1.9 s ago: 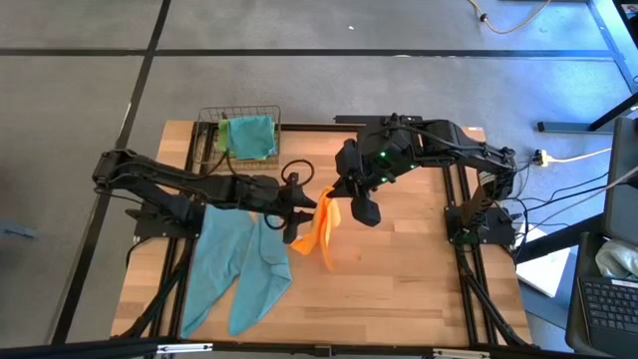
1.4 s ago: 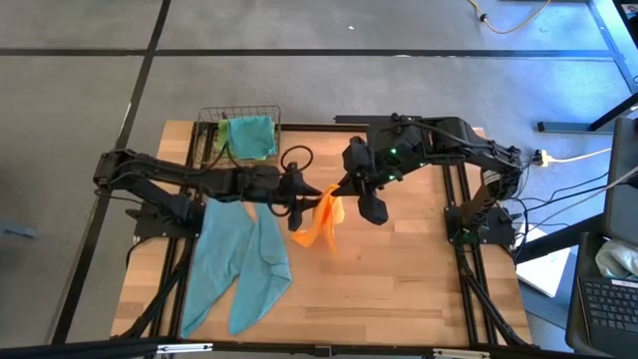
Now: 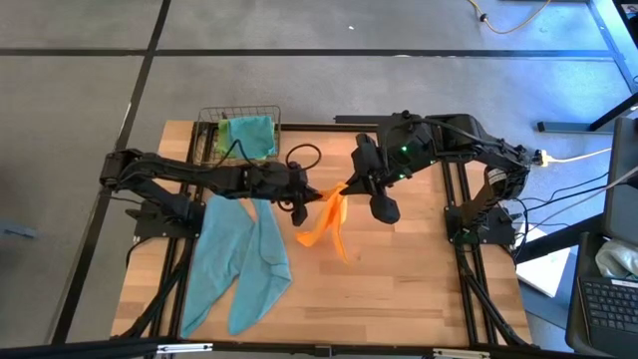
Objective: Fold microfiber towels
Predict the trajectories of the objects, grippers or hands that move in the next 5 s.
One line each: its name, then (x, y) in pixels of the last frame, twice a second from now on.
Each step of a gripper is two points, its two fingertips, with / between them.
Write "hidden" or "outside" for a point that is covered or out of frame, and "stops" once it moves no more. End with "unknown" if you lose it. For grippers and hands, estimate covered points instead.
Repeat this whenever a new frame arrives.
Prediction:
orange microfiber towel: (328, 216) (335, 194) (340, 148) (329, 155) (322, 208) (322, 206) (324, 196) (326, 196) stops
robot's left gripper: (322, 195)/(322, 196) (310, 174)/(310, 174) (297, 130)/(297, 130) (291, 163)/(291, 163) (281, 234)/(281, 234) (286, 219)/(286, 219) (289, 190)/(289, 190) (295, 189)/(295, 189) (299, 188)/(300, 191) (293, 169)/(297, 175) (298, 195)/(301, 203)
robot's right gripper: (341, 193)/(341, 193) (359, 170)/(359, 170) (383, 120)/(383, 119) (370, 162)/(370, 162) (367, 254)/(367, 254) (366, 225)/(366, 224) (366, 184)/(367, 184) (372, 185)/(372, 185) (372, 194)/(373, 191) (374, 191)/(380, 180) (370, 196)/(374, 185)

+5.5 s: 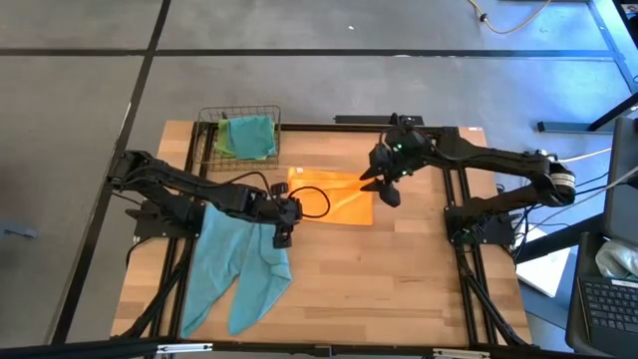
orange microfiber towel: (330, 196) (330, 196) (329, 196) (330, 199) (331, 206) (334, 208) (337, 208) stops
robot's left gripper: (298, 214)/(298, 223) (294, 220)/(293, 227) (295, 213)/(294, 221) (284, 219)/(284, 226) (284, 230)/(284, 230) (297, 227)/(297, 227) (320, 229)/(319, 237) (317, 226)/(318, 236) (325, 215)/(326, 224) (313, 224)/(313, 233) (314, 221)/(316, 230)
robot's right gripper: (361, 191)/(360, 181) (365, 226)/(364, 217) (361, 230)/(361, 222) (359, 233)/(359, 226) (363, 239)/(363, 239) (366, 224)/(366, 224) (362, 223)/(362, 223) (366, 218)/(366, 218) (371, 220)/(371, 219) stops

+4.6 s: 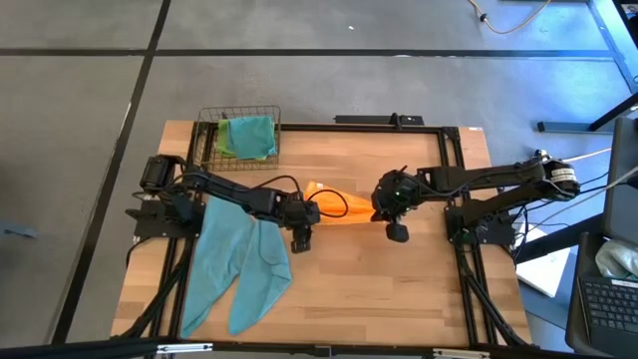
orange microfiber towel: (339, 206) (340, 208) (341, 208) (344, 198) (346, 192) (343, 200) (341, 209) (343, 213) (347, 216) (350, 220) (350, 221)
robot's left gripper: (310, 224)/(312, 233) (310, 223)/(311, 232) (300, 219)/(301, 228) (299, 223)/(299, 224) (300, 186)/(300, 186) (295, 162)/(295, 162) (291, 225)/(291, 225) (293, 242)/(293, 242) (306, 237)/(306, 237) (315, 232)/(315, 232) (305, 240)/(305, 240)
robot's right gripper: (372, 220)/(372, 220) (374, 222)/(374, 222) (376, 222)/(376, 222) (378, 221)/(378, 221) (391, 175)/(391, 175) (386, 168)/(386, 168) (383, 225)/(383, 225) (383, 236)/(383, 235) (354, 227)/(358, 214) (320, 239)/(324, 225) (308, 241)/(311, 228)

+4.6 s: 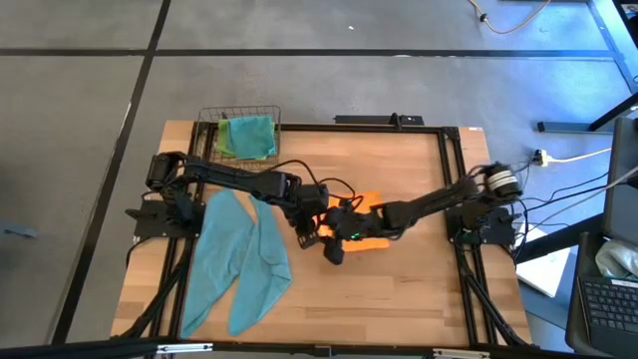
orange microfiber towel: (351, 220) (350, 221) (349, 221) (345, 225) (341, 228) (341, 228) (341, 228) (342, 229) (346, 232) (350, 236) (349, 239)
robot's left gripper: (312, 233)/(312, 233) (305, 241)/(305, 241) (306, 241)/(306, 241) (298, 229)/(297, 233) (298, 241)/(293, 246) (300, 243)/(293, 249) (299, 242)/(293, 248) (305, 243)/(299, 249) (291, 248)/(291, 249) (295, 251)/(295, 251) (295, 252)/(295, 252)
robot's right gripper: (315, 238)/(320, 224) (308, 241)/(311, 228) (308, 238)/(309, 233) (321, 254)/(321, 254) (326, 258)/(327, 258) (328, 259)/(328, 258) (328, 259)/(328, 258) (328, 259)/(329, 258) (330, 264)/(331, 263) (341, 275)/(342, 274) (340, 279)/(342, 269)

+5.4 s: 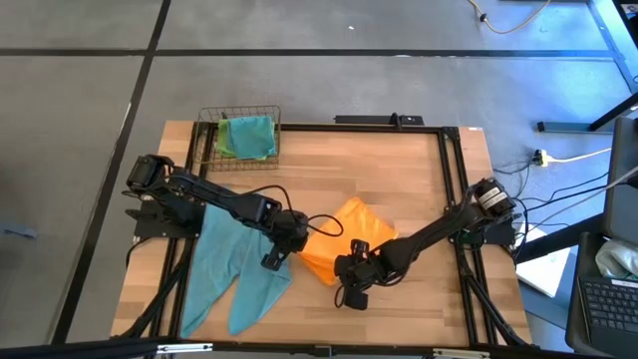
orange microfiber towel: (348, 241) (348, 241) (348, 240) (348, 239) (349, 237) (350, 235) (352, 233) (360, 232) (366, 231) (372, 231) (372, 231)
robot's left gripper: (295, 252)/(295, 252) (295, 253)/(295, 253) (298, 256)/(295, 260) (312, 262)/(306, 270) (313, 263)/(308, 271) (314, 259)/(310, 268) (313, 257)/(310, 263) (324, 239)/(324, 239) (344, 232)/(344, 232) (362, 213)/(362, 213) (355, 213)/(355, 214)
robot's right gripper: (342, 282)/(343, 272) (340, 278)/(340, 274) (350, 274)/(350, 274) (346, 264)/(346, 264) (343, 258)/(343, 258) (343, 253)/(343, 253) (349, 247)/(349, 247) (361, 258)/(361, 258) (389, 245)/(389, 245) (402, 236)/(403, 236) (396, 233)/(397, 232)

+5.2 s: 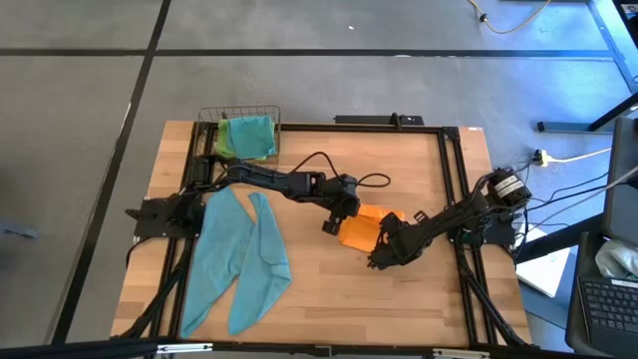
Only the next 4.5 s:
robot's left gripper: (355, 212)/(355, 213) (355, 208)/(353, 214) (349, 207)/(348, 214) (338, 201)/(338, 207) (328, 189)/(328, 196) (319, 191)/(319, 197) (309, 181)/(311, 187) stops
robot's right gripper: (400, 231)/(401, 231) (406, 229)/(407, 229) (408, 224)/(408, 224) (401, 222)/(406, 217) (398, 205)/(412, 193) (382, 197)/(393, 185) (394, 200)/(403, 193) (403, 213)/(411, 205) (400, 215)/(410, 209) (394, 218)/(401, 213)

